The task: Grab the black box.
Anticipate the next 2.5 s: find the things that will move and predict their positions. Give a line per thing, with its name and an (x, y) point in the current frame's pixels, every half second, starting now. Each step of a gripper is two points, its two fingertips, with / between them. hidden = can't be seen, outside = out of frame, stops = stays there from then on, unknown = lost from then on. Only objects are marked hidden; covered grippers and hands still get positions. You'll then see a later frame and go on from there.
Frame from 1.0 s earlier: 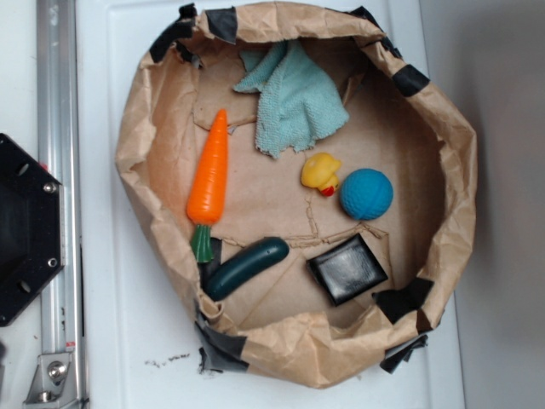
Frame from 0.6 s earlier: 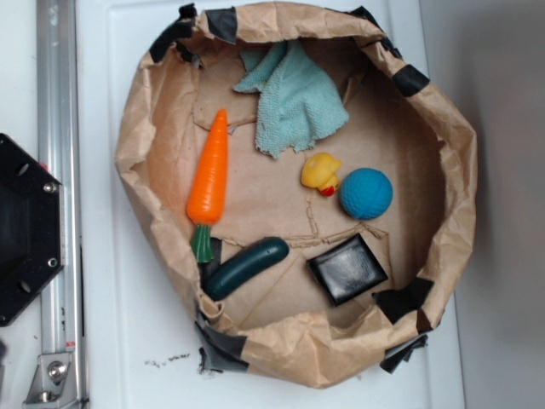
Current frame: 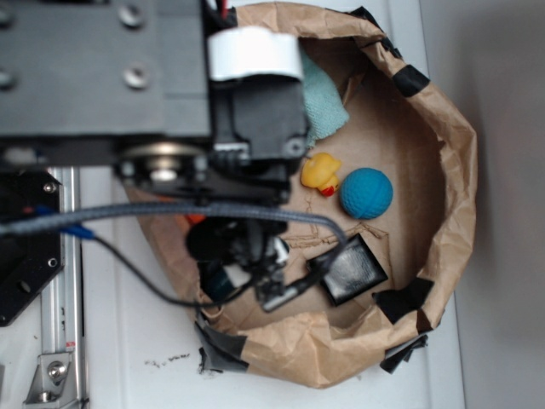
robot gripper: (249, 107)/(245, 200) (330, 133)/(321, 217) (351, 182)/(343, 260) (360, 218)/(354, 290) (322, 201)/(316, 270) (284, 184)/(278, 249)

